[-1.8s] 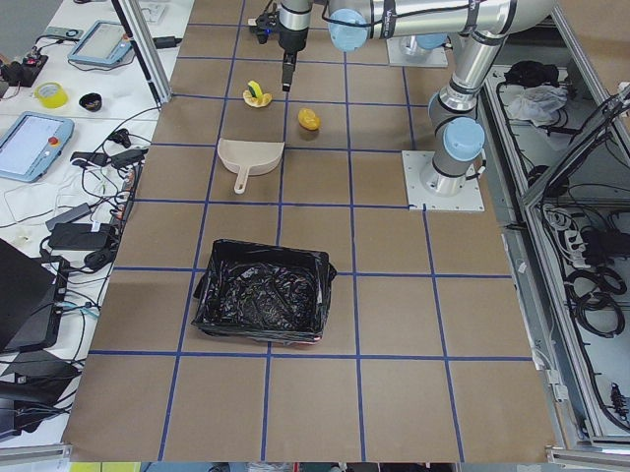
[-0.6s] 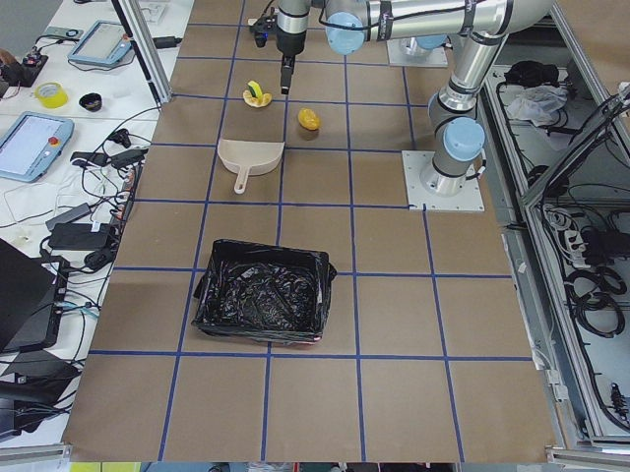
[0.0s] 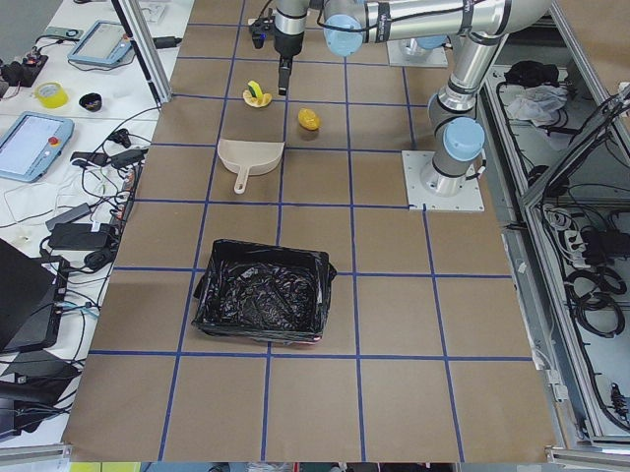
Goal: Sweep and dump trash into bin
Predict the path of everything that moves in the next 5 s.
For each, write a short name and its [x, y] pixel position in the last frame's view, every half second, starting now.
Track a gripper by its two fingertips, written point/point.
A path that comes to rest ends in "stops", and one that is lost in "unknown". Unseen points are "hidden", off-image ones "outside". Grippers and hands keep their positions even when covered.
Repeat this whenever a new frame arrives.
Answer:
robot's left gripper: [282, 95]/[284, 76] [281, 111]/[283, 96] [281, 126]/[279, 112] [283, 153]/[271, 139] [273, 161]/[249, 151] [264, 162]/[235, 157] [248, 158]/[219, 158] [241, 167]/[212, 168] [255, 175]/[230, 176] [254, 181]/[228, 181] [253, 182]/[227, 182]
robot's right gripper: outside outside outside outside outside outside [294, 11]/outside [296, 19]/[294, 6] [298, 23]/[296, 11] stops

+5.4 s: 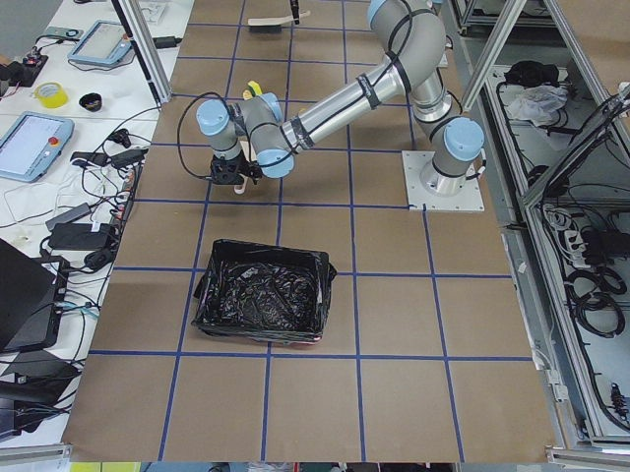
beige dustpan: [250, 160] [250, 160] [250, 160] [246, 151] [241, 140] [237, 128] [238, 120] [242, 117] [247, 114] [252, 112] [252, 111]
beige hand brush: [275, 22] [275, 22] [275, 22] [272, 26] [268, 32] [265, 39] [265, 45] [267, 53] [270, 61] [273, 70] [273, 81]
robot's left gripper: [255, 182]/[231, 182] [255, 184]/[237, 183] [251, 184]/[241, 184] [246, 176]/[236, 175] [238, 163]/[229, 162] [230, 151]/[221, 151] [233, 140]/[224, 141] [243, 141]/[234, 142] [248, 134]/[239, 135] stops
robot's right gripper: [297, 25]/[296, 15] [297, 25]/[296, 17] [296, 24]/[296, 19] [294, 21]/[294, 17] [286, 20]/[286, 16] [286, 38]/[287, 34] [284, 49]/[285, 45] [288, 59]/[288, 54] [292, 66]/[293, 62] [295, 81]/[296, 77] [293, 95]/[294, 91]

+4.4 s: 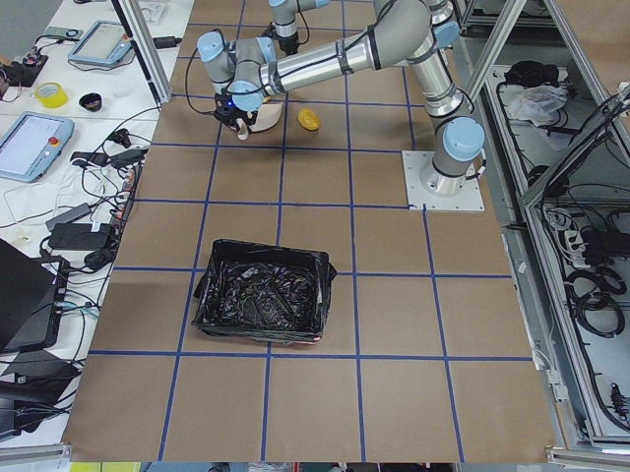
beige dustpan: [252, 112] [252, 111] [252, 111] [253, 108] [254, 104] [255, 103] [257, 103] [268, 111] [283, 128] [293, 145] [300, 152]
beige hand brush: [273, 69] [273, 79] [273, 90] [273, 86] [273, 68] [286, 59] [302, 51] [315, 55] [321, 68] [323, 76] [323, 77]
curved croissant: hidden hidden hidden hidden hidden hidden hidden hidden [283, 123] [292, 139] hidden
yellow-green sponge: hidden hidden hidden hidden hidden hidden hidden hidden [282, 114] [293, 132] hidden
robot's left gripper: [250, 133]/[242, 134] [252, 134]/[243, 135] [251, 132]/[242, 132] [254, 129]/[245, 129] [253, 124]/[245, 124] [248, 126]/[240, 126] [251, 126]/[242, 126] [269, 137]/[259, 136] [285, 156]/[275, 156] [299, 177]/[289, 177] [306, 177]/[296, 177]
robot's right gripper: [295, 80]/[296, 76] [293, 94]/[294, 90] [291, 100]/[292, 96] [291, 91]/[292, 87] [288, 70]/[289, 65] [299, 45]/[300, 41] [317, 47]/[318, 43] [334, 57]/[335, 53] [342, 73]/[343, 68] [344, 80]/[344, 75] [342, 80]/[343, 75]

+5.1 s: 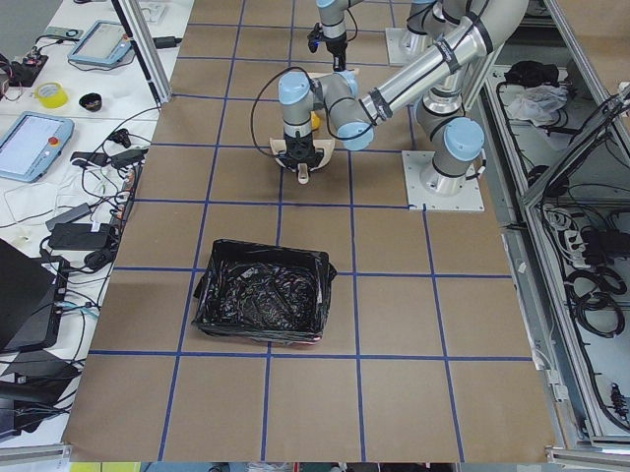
beige dustpan: [302, 154] [303, 149] [303, 142] [300, 135] [297, 128] [291, 122] [285, 117] [274, 119] [264, 127] [259, 150] [255, 173]
beige hand brush: [323, 77] [322, 86] [320, 93] [318, 99] [316, 105] [305, 81] [291, 52] [274, 24] [261, 3] [261, 8] [262, 13]
curved croissant: hidden hidden hidden hidden [281, 119] [276, 114] [270, 107] [263, 112] [257, 122] [255, 148] [252, 173]
robot's left gripper: [308, 175]/[299, 176] [310, 168]/[301, 168] [310, 163]/[301, 164] [308, 157]/[299, 158] [302, 150]/[293, 151] [295, 143]/[286, 143] [288, 142]/[279, 142] [277, 144]/[267, 144] [265, 152]/[254, 153] [261, 173]/[250, 174] [262, 207]/[250, 208]
robot's right gripper: [343, 81]/[343, 76] [344, 92]/[345, 87] [343, 108]/[344, 103] [340, 119]/[341, 115] [338, 114]/[339, 109] [332, 85]/[333, 81] [317, 55]/[317, 51] [295, 25]/[296, 21] [287, 4]/[287, 0] [279, 14]/[280, 11] [277, 19]/[277, 15]

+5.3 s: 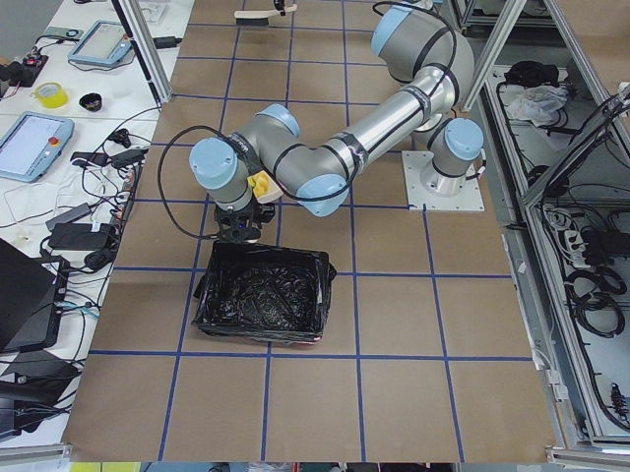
beige dustpan: [252, 186] [250, 224] [251, 252] [254, 273] [257, 294] [256, 306] [253, 312] [251, 317] [252, 319] [252, 306] [254, 270]
curved croissant: [251, 187] [250, 224] [250, 251] [253, 272] [255, 293] [255, 301] [254, 299] [262, 296] [288, 293] [304, 291] [304, 291]
yellow-green sponge: [251, 180] [252, 218] [253, 246] [254, 266] [254, 287] [252, 293] [248, 288] [247, 285] [255, 285] stops
robot's left gripper: [260, 225]/[248, 226] [258, 263]/[245, 264] [258, 294]/[245, 295] [263, 320]/[249, 320] [258, 349]/[243, 348] [241, 357]/[226, 355] [224, 347]/[208, 344] [229, 354]/[213, 351] [229, 349]/[213, 347] [224, 339]/[207, 336] [219, 314]/[203, 310]

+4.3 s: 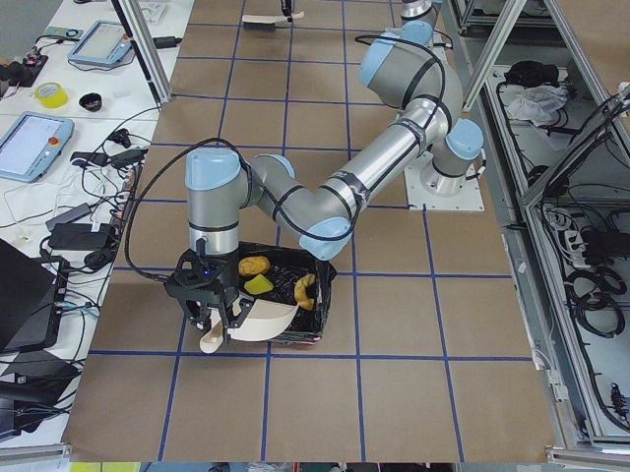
beige dustpan: [252, 320] [253, 284] [254, 248] [250, 215] [239, 185] [235, 170] [235, 166] [239, 163] [243, 160] stops
robot's left gripper: [226, 343]/[210, 341] [218, 326]/[202, 322] [232, 292]/[217, 289] [235, 248]/[222, 246] [233, 215]/[222, 214] [230, 199]/[219, 199] [230, 196]/[220, 196] [235, 189]/[225, 189] [243, 185]/[233, 185] stops
robot's right gripper: [290, 23]/[291, 19] [290, 23]/[290, 19] [289, 22]/[290, 17] [287, 20]/[288, 12] [278, 6]/outside outside outside outside outside outside outside

